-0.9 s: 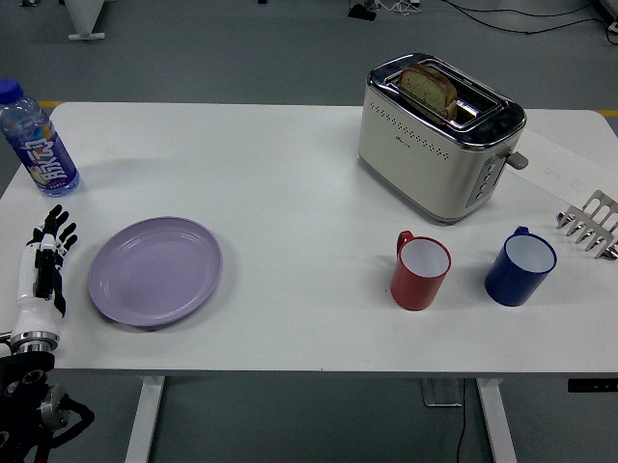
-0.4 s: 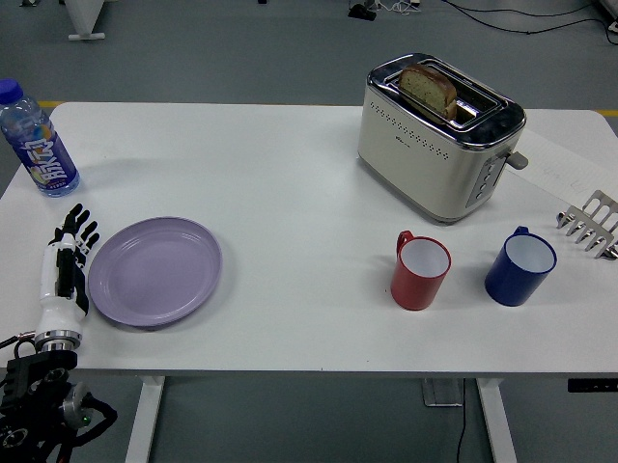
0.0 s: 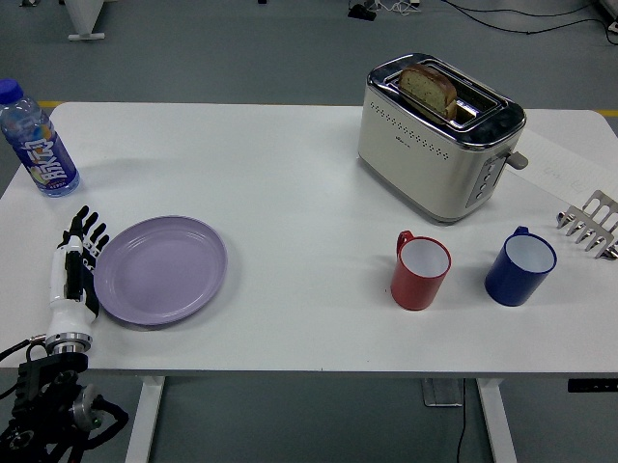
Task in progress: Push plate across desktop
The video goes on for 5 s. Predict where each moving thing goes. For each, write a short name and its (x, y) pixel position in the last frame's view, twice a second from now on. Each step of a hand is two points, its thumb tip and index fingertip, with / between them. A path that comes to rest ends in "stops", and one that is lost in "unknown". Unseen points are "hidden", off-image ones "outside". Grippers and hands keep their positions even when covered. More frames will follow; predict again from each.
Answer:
purple plate: (160, 270) (175, 268) (196, 267) (221, 275) (245, 283) (269, 293) (283, 298) (290, 300) stops
black and white robot hand: (77, 218)/(85, 207) (88, 216)/(96, 205) (108, 222)/(116, 210) (139, 228)/(148, 216) (165, 230)/(175, 217) (193, 233)/(204, 219) (213, 234)/(225, 219) (214, 231)/(226, 217) (173, 210)/(182, 195) (109, 190)/(125, 180) (59, 189)/(85, 188)

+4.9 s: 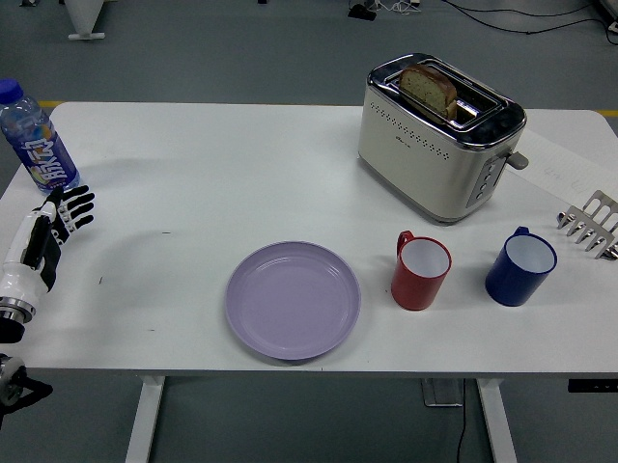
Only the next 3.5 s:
robot's left hand: (76, 193) outside outside (4, 188) outside outside stops

